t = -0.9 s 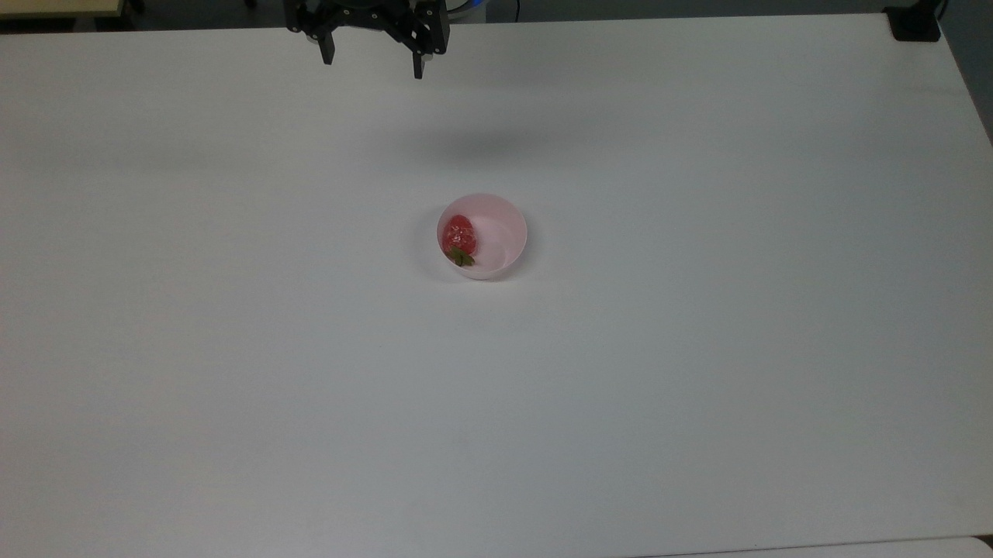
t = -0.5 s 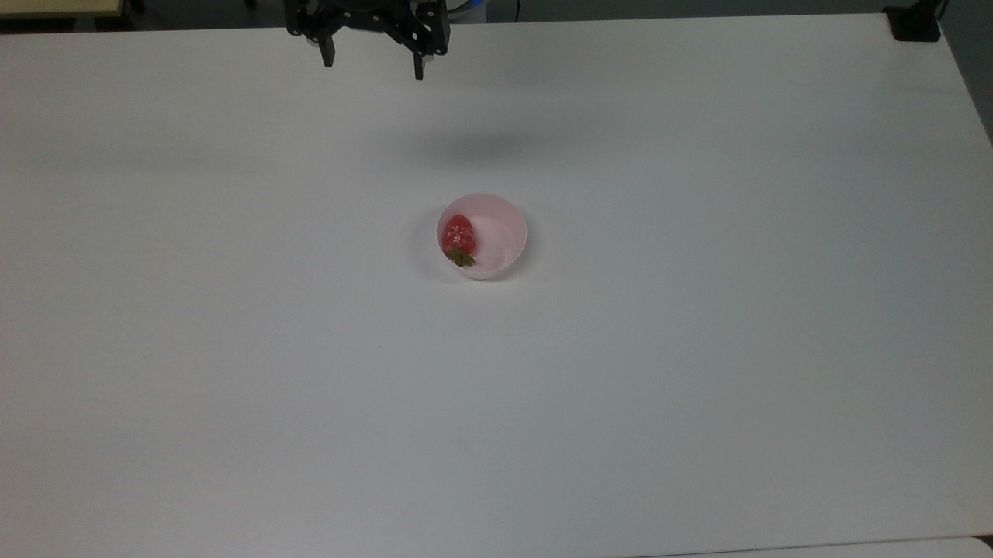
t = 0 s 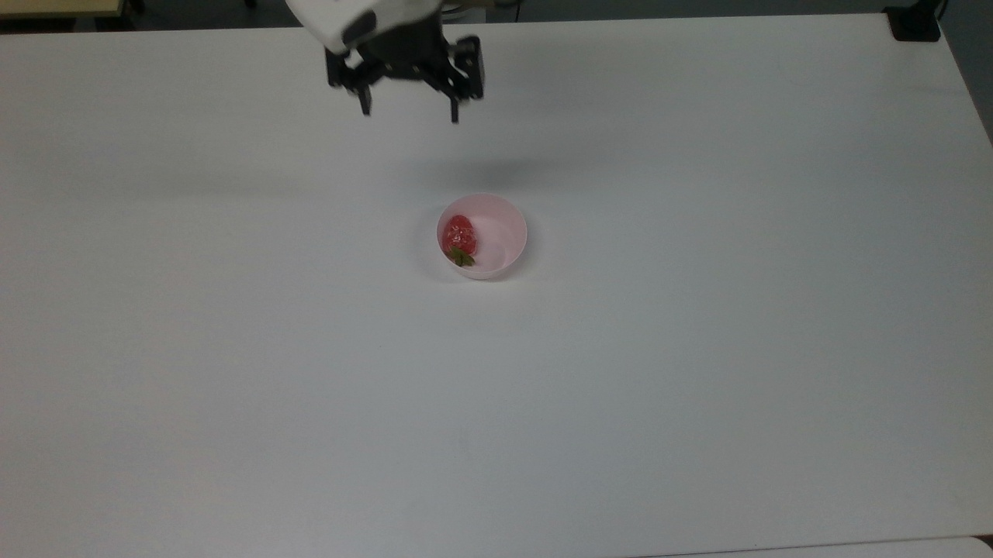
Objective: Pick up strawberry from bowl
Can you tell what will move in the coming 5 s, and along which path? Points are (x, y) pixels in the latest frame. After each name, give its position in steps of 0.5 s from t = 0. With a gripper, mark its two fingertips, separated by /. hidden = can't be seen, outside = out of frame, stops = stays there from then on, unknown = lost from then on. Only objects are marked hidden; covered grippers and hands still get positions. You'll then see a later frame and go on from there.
red strawberry: (459, 240) (459, 240) (459, 240) (467, 243) (473, 246) (487, 245) (485, 243) (484, 242) (485, 243) (488, 242) (466, 245)
gripper: (373, 112)/(451, 117) (447, 212)/(513, 212) (459, 236)/(520, 235) (461, 246)/(520, 245) (464, 254)/(515, 252) (476, 256)/(510, 255) (473, 249)/(509, 248) (469, 242)/(505, 241) (474, 244)/(508, 241) (478, 243)/(506, 241) (466, 245)/(496, 244)

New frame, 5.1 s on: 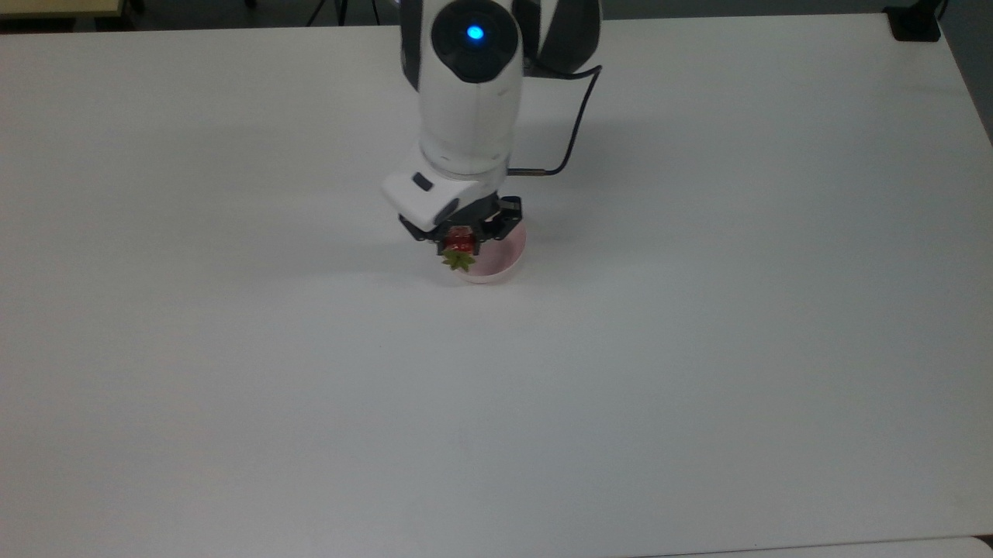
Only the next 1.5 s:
red strawberry: (459, 246) (375, 257) (331, 273) (338, 277)
gripper: (450, 248)/(480, 247) (352, 258)/(382, 258) (318, 271)/(365, 273) (315, 166)/(390, 172)

